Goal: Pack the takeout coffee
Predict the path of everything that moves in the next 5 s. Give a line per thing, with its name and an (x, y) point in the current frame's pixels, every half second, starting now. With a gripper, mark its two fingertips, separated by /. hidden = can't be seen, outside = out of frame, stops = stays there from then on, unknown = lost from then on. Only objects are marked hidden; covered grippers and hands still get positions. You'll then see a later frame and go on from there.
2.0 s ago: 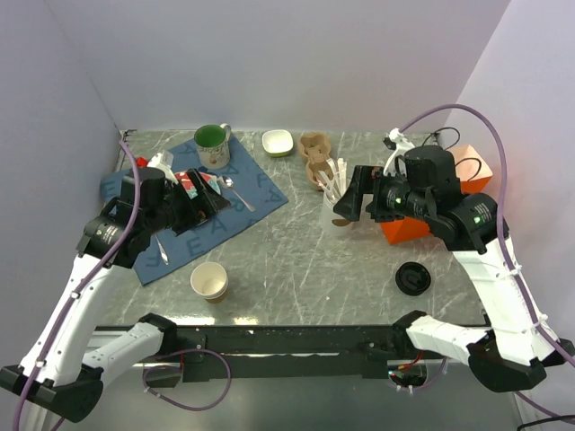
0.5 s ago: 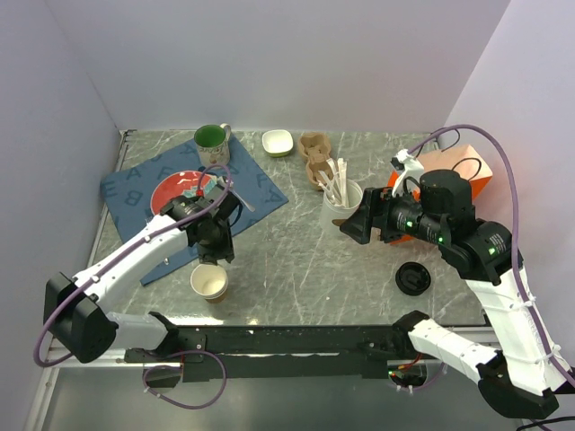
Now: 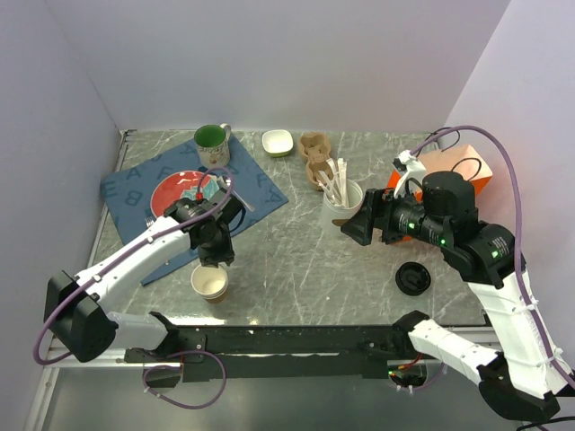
brown paper cup: (209, 281) (206, 279) (202, 277) (196, 277) (197, 279) (197, 279) (198, 278) (205, 269) (225, 258) (223, 266) (217, 273)
stack of brown paper cups: (210, 284) (207, 282) (206, 280) (200, 280) (201, 282) (202, 282) (203, 280) (209, 272) (230, 263) (228, 270) (224, 276)
robot's left gripper: (217, 265)/(227, 263) (218, 269)/(222, 268) (216, 267)/(216, 267) (208, 268)/(209, 268) (209, 270)/(209, 270) (209, 271)/(209, 271) (210, 269)/(211, 269) (217, 260)/(217, 260) (236, 252)/(236, 252) (235, 256)/(235, 256) (224, 264)/(224, 264)
robot's right gripper: (343, 226)/(368, 221) (343, 227)/(368, 222) (346, 231)/(371, 225) (346, 232)/(371, 226) (346, 232)/(371, 226) (347, 233)/(372, 227) (348, 235)/(373, 230) (344, 236)/(368, 231) (337, 237)/(360, 235) (289, 236)/(304, 242) (242, 243)/(255, 248)

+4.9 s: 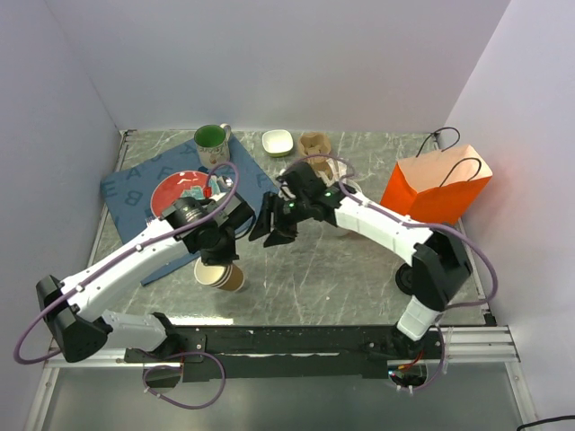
brown paper cup: (217, 273) (217, 273) (216, 273) (215, 270) (216, 269) (228, 263) (246, 239) (266, 233) (288, 252) (300, 261) (302, 260)
stack of brown paper cups: (224, 276) (226, 276) (224, 275) (224, 272) (236, 275) (248, 274) (253, 273) stops
robot's left gripper: (226, 264)/(226, 264) (225, 264)/(225, 264) (225, 263)/(225, 263) (225, 260)/(225, 260) (225, 260)/(225, 260) (236, 251)/(236, 251) (249, 243)/(249, 243) (274, 215)/(274, 215) (304, 252)/(304, 252) (297, 241)/(317, 244) (234, 261)/(251, 260)
robot's right gripper: (249, 239)/(263, 245) (230, 256)/(243, 260) (228, 258)/(239, 262) (230, 262)/(241, 265) (236, 266)/(247, 268) (253, 260)/(265, 262) (290, 241)/(303, 241) (333, 222)/(348, 223) (368, 220)/(384, 222) (371, 220)/(387, 222) (363, 220)/(379, 222)

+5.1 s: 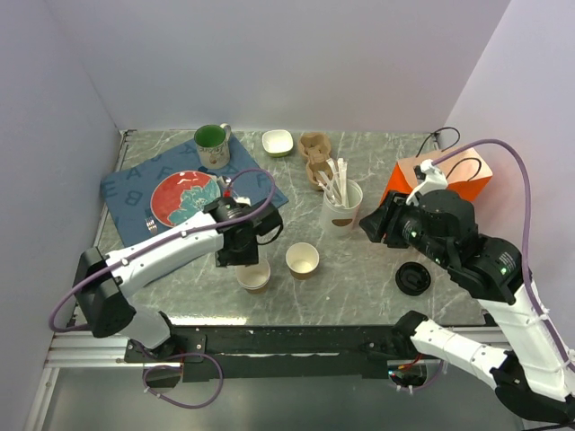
stack of brown paper cups: (252, 274) (239, 273) (207, 272) (193, 278) stops
robot's left gripper: (226, 265)/(245, 264) (225, 274)/(231, 273) (184, 279)/(187, 278) (165, 253)/(191, 238) (192, 215)/(220, 200) (207, 225)/(234, 213) (211, 225)/(238, 217) (210, 225)/(238, 219) (208, 223)/(237, 218) (207, 218)/(236, 213) (208, 216)/(237, 211)
robot's right gripper: (360, 220)/(376, 221) (358, 220)/(373, 222) (355, 222)/(371, 223) (352, 224)/(369, 225) (361, 264)/(379, 265) (383, 275)/(399, 281) (392, 269)/(406, 276) (391, 267)/(404, 273) (394, 272)/(401, 275) (396, 273)/(397, 273) (395, 268)/(395, 268)

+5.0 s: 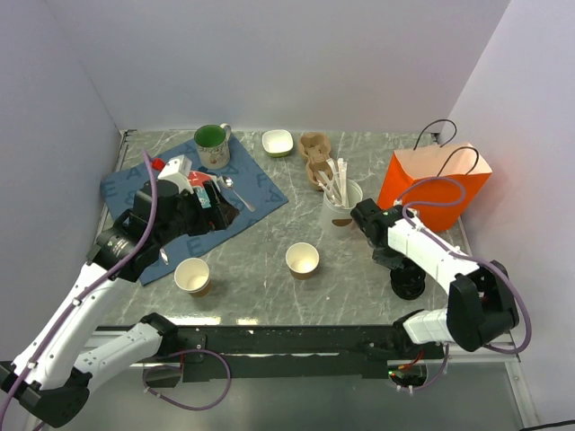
black plastic lid: (407, 278) (383, 266) (338, 244) (296, 225) (285, 224) (285, 222) (284, 221) (283, 218) (286, 216) (297, 233) (298, 247)
robot's left gripper: (208, 216)/(237, 211) (211, 213)/(239, 207) (251, 207)/(268, 202) (268, 219)/(277, 220) (275, 215)/(278, 218) (276, 216)/(277, 218) (277, 215)/(277, 216) (279, 218)/(279, 218) (278, 214)/(278, 214) (280, 236)/(280, 236) (284, 247)/(284, 247)
robot's right gripper: (395, 268)/(395, 268) (372, 260)/(372, 260) (313, 240)/(314, 240) (298, 231)/(298, 230) (288, 231)/(288, 231) (288, 229)/(288, 229) (286, 227)/(286, 227) (285, 224)/(285, 224) (294, 237)/(296, 222) (346, 250)/(366, 245) (354, 260)/(379, 256)

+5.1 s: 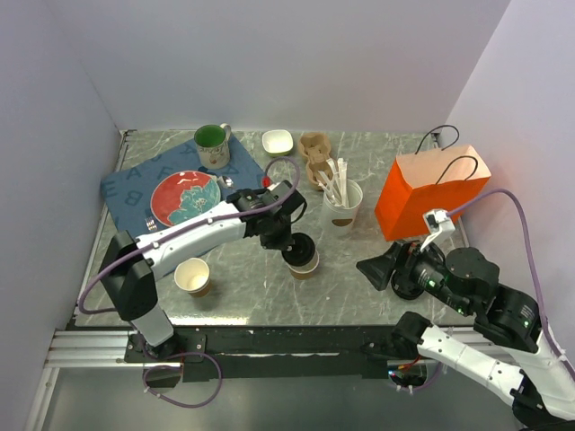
robot's left gripper: (285, 248)/(285, 248) (289, 252)/(289, 252) (283, 254)/(291, 254) (281, 241)/(294, 240) (269, 250)/(285, 246) (284, 252)/(294, 250) (288, 251)/(297, 249) (283, 246)/(297, 243) (282, 248)/(296, 246) (283, 255)/(295, 254) (285, 257)/(297, 255)
robot's right gripper: (357, 261)/(381, 257) (360, 261)/(386, 256) (359, 261)/(385, 255) (347, 255)/(375, 254) (312, 246)/(341, 248) (311, 245)/(338, 246) (311, 247)/(338, 249) (314, 246)/(337, 248) (309, 247)/(331, 249) (308, 253)/(326, 255) (309, 254)/(320, 255)

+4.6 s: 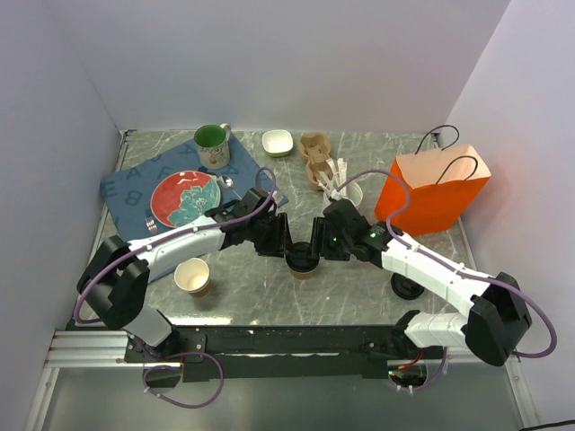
robot's left gripper: (283, 255)/(295, 254) (286, 257)/(297, 255) (282, 267)/(295, 264) stops
robot's right gripper: (309, 253)/(325, 255) (309, 255)/(320, 256) (305, 259)/(314, 257) (301, 260)/(313, 255) (302, 257)/(317, 255) (317, 263)/(327, 264) (316, 270)/(324, 272) (315, 269)/(321, 271) (317, 271)/(320, 272) (315, 268)/(317, 269) (315, 266)/(323, 267)

